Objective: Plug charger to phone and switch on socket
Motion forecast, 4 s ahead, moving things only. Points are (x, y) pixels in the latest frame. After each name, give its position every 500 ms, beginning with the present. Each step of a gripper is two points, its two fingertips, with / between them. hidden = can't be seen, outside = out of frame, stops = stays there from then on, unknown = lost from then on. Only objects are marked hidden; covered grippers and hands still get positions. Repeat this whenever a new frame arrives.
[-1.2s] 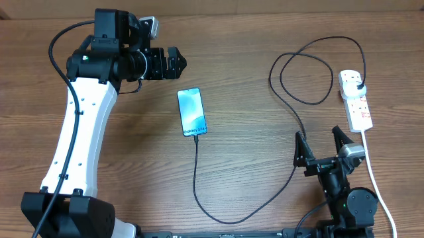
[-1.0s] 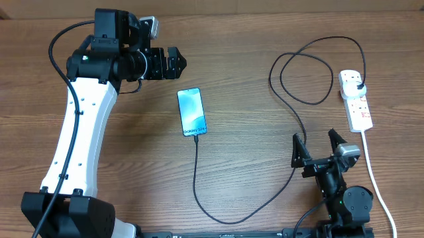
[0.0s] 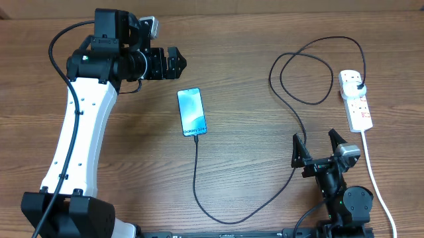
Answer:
robot's left gripper: (153, 66)/(184, 63) (153, 66)/(184, 63) (142, 60)/(176, 59) (110, 81)/(152, 86) (105, 116)/(145, 119) (105, 132)/(144, 133) (110, 139)/(146, 141) stops

